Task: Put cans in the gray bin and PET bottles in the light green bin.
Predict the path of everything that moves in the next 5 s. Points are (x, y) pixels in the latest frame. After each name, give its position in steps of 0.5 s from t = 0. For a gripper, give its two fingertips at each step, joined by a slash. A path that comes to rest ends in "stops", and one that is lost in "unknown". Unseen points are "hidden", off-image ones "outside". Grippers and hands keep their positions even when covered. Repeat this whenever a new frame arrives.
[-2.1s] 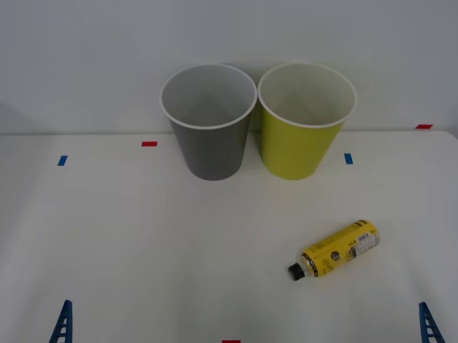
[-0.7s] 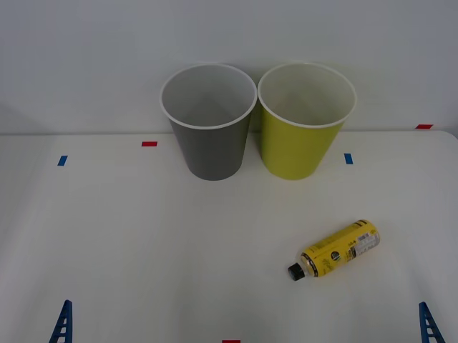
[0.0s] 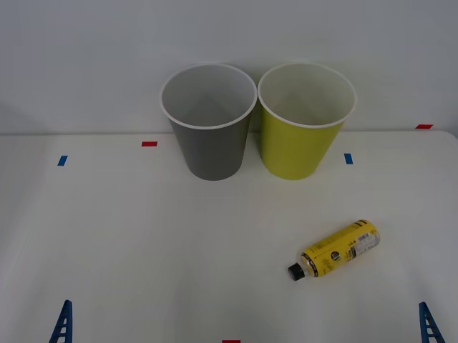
robot's right gripper: (427, 306)/outside (427, 306)/outside (427, 306)/outside (427, 306)/outside (425, 313)/outside (417, 307)/outside (395, 270)/(456, 273) (387, 248)/(444, 255) (382, 219)/(427, 244) (372, 211)/(405, 247) (359, 215)/(383, 261)

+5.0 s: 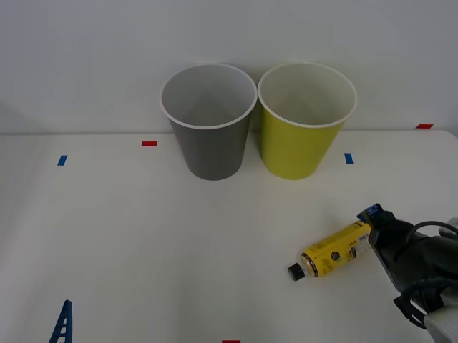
yellow-labeled PET bottle: (336, 249) (336, 249) (336, 249) (336, 249) (336, 249) (336, 249) (336, 249) (336, 250) (335, 251) (336, 243) (352, 225)
robot's right gripper: (359, 215)/(383, 261) (350, 215)/(370, 262) (346, 216)/(368, 261) (344, 223)/(370, 266) (337, 223)/(363, 264) (334, 228)/(361, 269) (333, 225)/(359, 266) (338, 231)/(353, 254) (345, 241)/(349, 248) (336, 227)/(341, 233) (349, 200)/(356, 204)

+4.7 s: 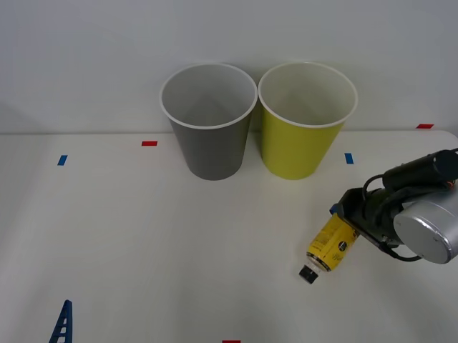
yellow-labeled PET bottle: (337, 235) (366, 216) (392, 204) (392, 155) (382, 103) (365, 53) (343, 21) (331, 11) (325, 18) (320, 35) (297, 115)
robot's right gripper: (340, 216)/(346, 220) (362, 191)/(369, 193) (385, 176)/(393, 176) (387, 125)/(396, 125) (381, 74)/(392, 74) (359, 8)/(371, 9) outside outside outside outside outside

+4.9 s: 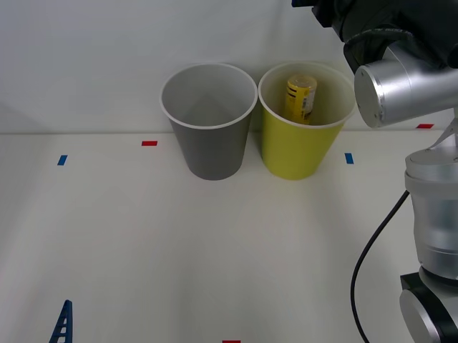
robot's right gripper: outside outside (368, 26)/(439, 19) (384, 90)/(455, 81) (378, 101)/(445, 92) (380, 142)/(443, 133) (393, 202)/(454, 192) (412, 253)/outside (428, 288)/outside (433, 297)/outside (433, 297)/outside

